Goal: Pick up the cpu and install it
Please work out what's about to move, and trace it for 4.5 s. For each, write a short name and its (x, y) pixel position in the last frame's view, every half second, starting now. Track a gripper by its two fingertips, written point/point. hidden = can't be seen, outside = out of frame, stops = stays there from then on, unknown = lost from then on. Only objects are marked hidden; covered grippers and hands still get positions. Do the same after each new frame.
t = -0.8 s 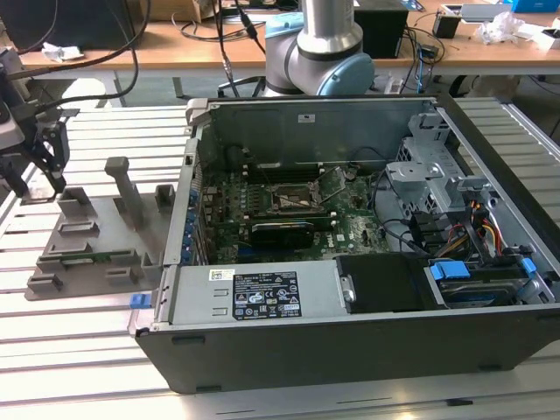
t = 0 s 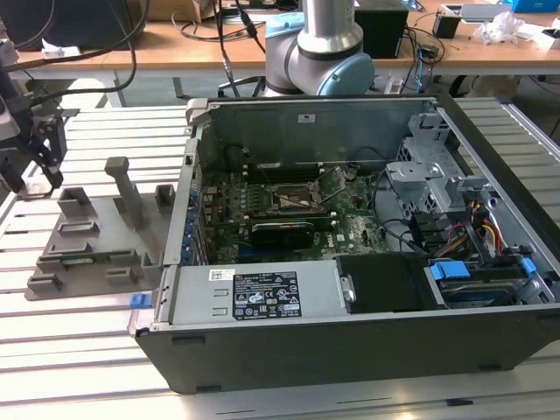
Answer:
square silver CPU: (35, 190) (33, 186) (29, 181) (25, 176) (23, 172) (21, 167) (19, 163) (17, 159) (14, 155) (12, 152)
gripper: (59, 183)/(26, 186) (57, 180)/(23, 183) (55, 176)/(21, 179) (51, 170)/(16, 173) (49, 166)/(14, 170) (47, 163)/(11, 166) (44, 158)/(8, 161) (41, 154)/(5, 158) (39, 150)/(3, 154) (37, 146)/outside

